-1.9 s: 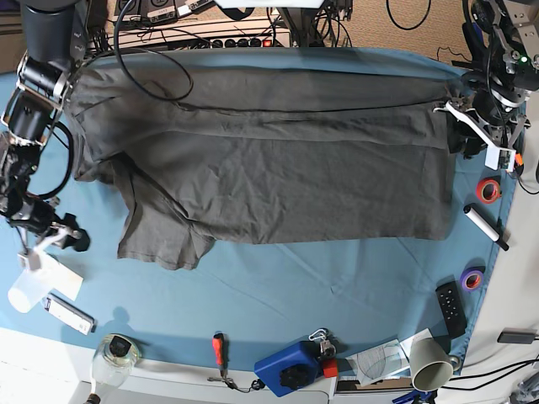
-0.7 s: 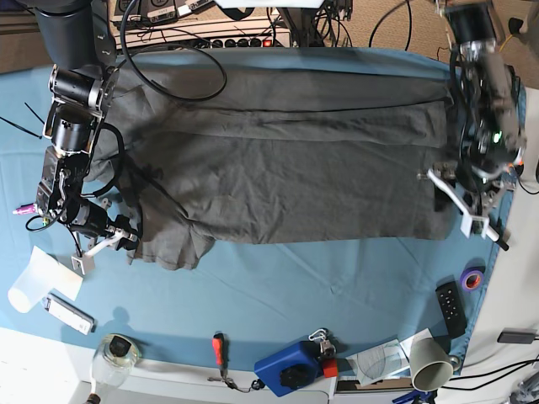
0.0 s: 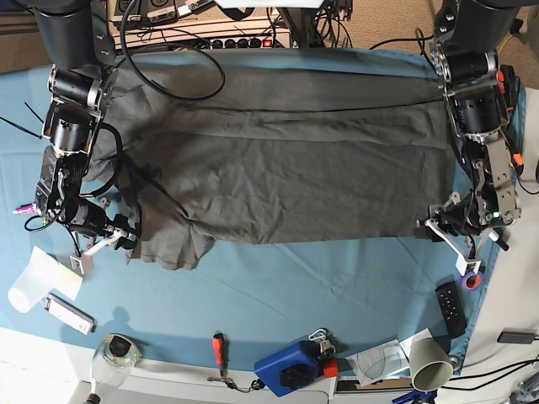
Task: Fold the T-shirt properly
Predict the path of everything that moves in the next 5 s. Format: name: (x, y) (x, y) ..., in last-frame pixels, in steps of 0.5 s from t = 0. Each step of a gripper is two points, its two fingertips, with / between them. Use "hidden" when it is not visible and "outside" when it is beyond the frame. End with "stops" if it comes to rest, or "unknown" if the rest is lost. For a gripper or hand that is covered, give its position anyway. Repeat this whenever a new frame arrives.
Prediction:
dark grey T-shirt: (259, 160) (259, 160) (259, 161) (259, 162) (258, 161) (257, 150) (255, 140) (254, 133) (253, 126) (251, 119) (250, 114)
robot's left gripper: (444, 229)/(425, 231) (429, 227)/(427, 228) (423, 225)/(422, 226) (424, 224)/(423, 224) (430, 228)/(429, 228) (437, 222)/(436, 222) (435, 188)/(434, 188) (447, 191)/(446, 190) (443, 168)/(442, 167) (441, 156)/(440, 156) (461, 151)/(459, 151)
robot's right gripper: (139, 234)/(129, 230) (132, 235)/(130, 235) (128, 265)/(128, 264) (129, 279)/(129, 279) (122, 275)/(121, 275) (110, 248)/(109, 249) (100, 216)/(99, 216) (90, 192)/(89, 192) (79, 186)/(78, 186) (70, 151)/(69, 152) (53, 128)/(53, 128)

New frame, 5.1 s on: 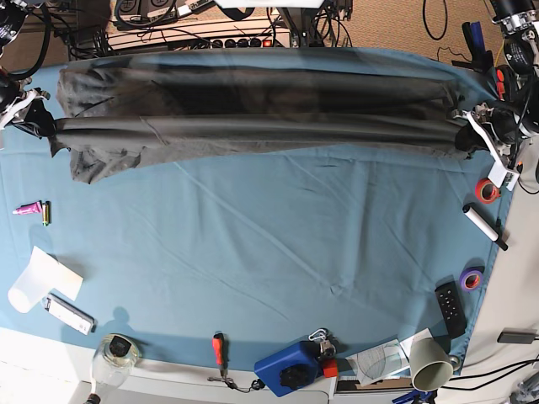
dark grey T-shirt: (250, 114) (244, 112) (244, 112) (244, 112) (244, 112) (244, 112) (244, 112) (246, 114) (239, 114) (217, 115) (192, 117)
robot's left gripper: (461, 150)/(459, 150) (467, 134)/(452, 129) (464, 141)/(441, 132) (459, 130)/(435, 129) (445, 126)/(421, 126) (445, 126)/(423, 126) (440, 125)/(420, 126) (424, 135)/(421, 135) (399, 149)/(396, 148) (344, 146)/(341, 145) (243, 150)/(240, 148)
robot's right gripper: (54, 125)/(53, 125) (55, 124)/(50, 124) (54, 123)/(48, 124) (55, 121)/(46, 122) (55, 122)/(45, 122) (60, 120)/(49, 120) (97, 111)/(86, 112) (95, 114)/(84, 115) (91, 120)/(80, 121) (82, 122)/(71, 122) (82, 123)/(70, 123)

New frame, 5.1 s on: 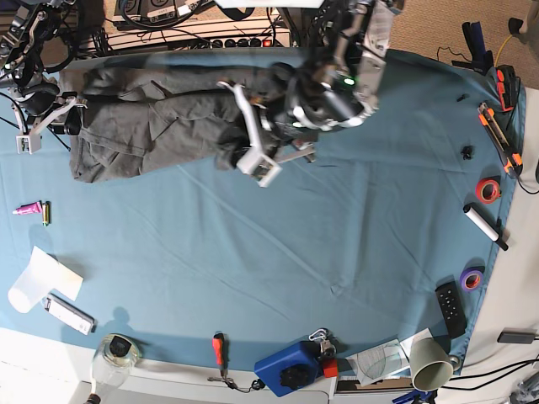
robot's left gripper: (225, 150)/(221, 147) (199, 147)/(196, 144) (201, 142)/(183, 124) (266, 144)/(265, 144) (267, 125)/(266, 125) (275, 126)/(275, 126) (229, 102)/(228, 101) (234, 100)/(233, 100) (208, 89)/(208, 89) (205, 98)/(205, 97) (249, 147)/(248, 147)

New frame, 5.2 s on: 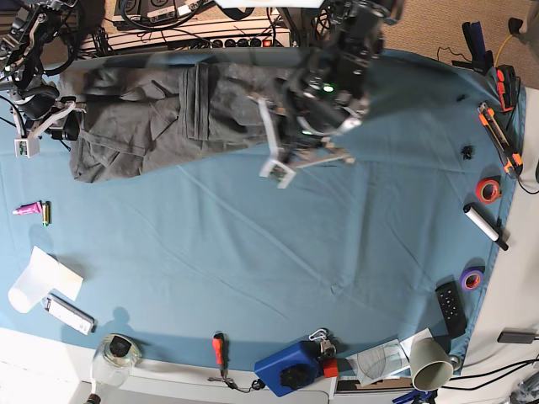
dark grey T-shirt: (181, 114) (181, 114) (181, 114) (181, 114) (181, 114) (181, 114) (182, 114) (178, 119) (150, 147) (151, 148) (159, 144)
robot's left gripper: (279, 154)/(279, 153) (310, 149)/(309, 148) (326, 127)/(325, 126) (325, 115)/(325, 115) (325, 115)/(324, 115) (320, 117)/(320, 116) (320, 119)/(319, 118) (320, 119)/(319, 118) (320, 119)/(319, 118) (339, 121)/(339, 121) (360, 114)/(359, 114)
robot's right gripper: (80, 129)/(69, 129) (81, 131)/(70, 131) (67, 148)/(57, 147) (83, 129)/(66, 127) (74, 129)/(60, 126) (85, 128)/(75, 122) (97, 125)/(89, 120) (98, 130)/(97, 130) (61, 196)/(60, 195) (86, 214)/(85, 214) (112, 183)/(111, 184)

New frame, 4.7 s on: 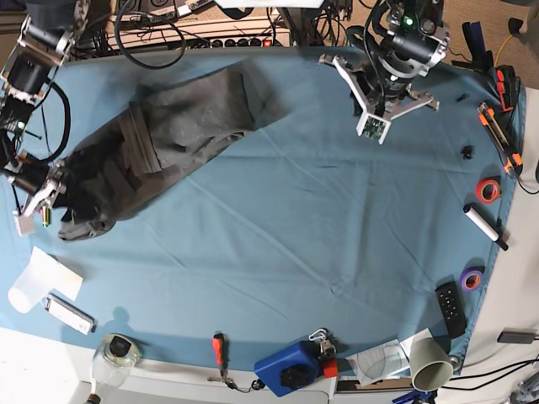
dark grey T-shirt: (154, 149) (162, 141) (169, 136) (188, 125) (192, 125) (191, 124) (194, 123) (196, 122) stops
robot's left gripper: (356, 118)/(356, 118) (360, 111)/(359, 110) (362, 105)/(362, 105) (366, 105)/(365, 105) (365, 106)/(364, 106) (365, 106)/(364, 106) (364, 103)/(364, 103) stops
robot's right gripper: (99, 208)/(98, 207) (126, 161)/(125, 162) (149, 137)/(148, 139) (200, 105)/(199, 107) (214, 107)/(212, 109) (227, 108)/(221, 118) (134, 166)/(131, 168) (189, 121)/(186, 123) (243, 106)/(241, 109) (262, 149)/(260, 152) (233, 187)/(231, 190)

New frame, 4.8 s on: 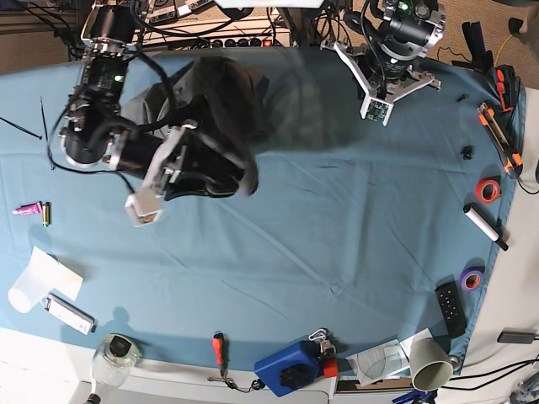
dark grey T-shirt: (200, 124) (200, 123) (200, 123) (205, 120) (209, 117) (208, 120) stops
robot's left gripper: (361, 101)/(360, 101) (360, 98)/(360, 98) (360, 104)/(359, 103) (360, 104)/(359, 103) (360, 106)/(359, 106) (359, 106)/(358, 106) (359, 106)/(358, 106) (359, 106)/(358, 106) (359, 106)/(358, 106) (384, 113)/(384, 113) (447, 106)/(447, 106)
robot's right gripper: (235, 177)/(233, 179) (198, 223)/(195, 225) (159, 163)/(156, 165) (207, 120)/(204, 123) (228, 102)/(226, 105) (195, 142)/(193, 144) (183, 121)/(181, 123) (201, 111)/(199, 113) (203, 141)/(201, 142) (186, 149)/(184, 150) (106, 111)/(106, 111)

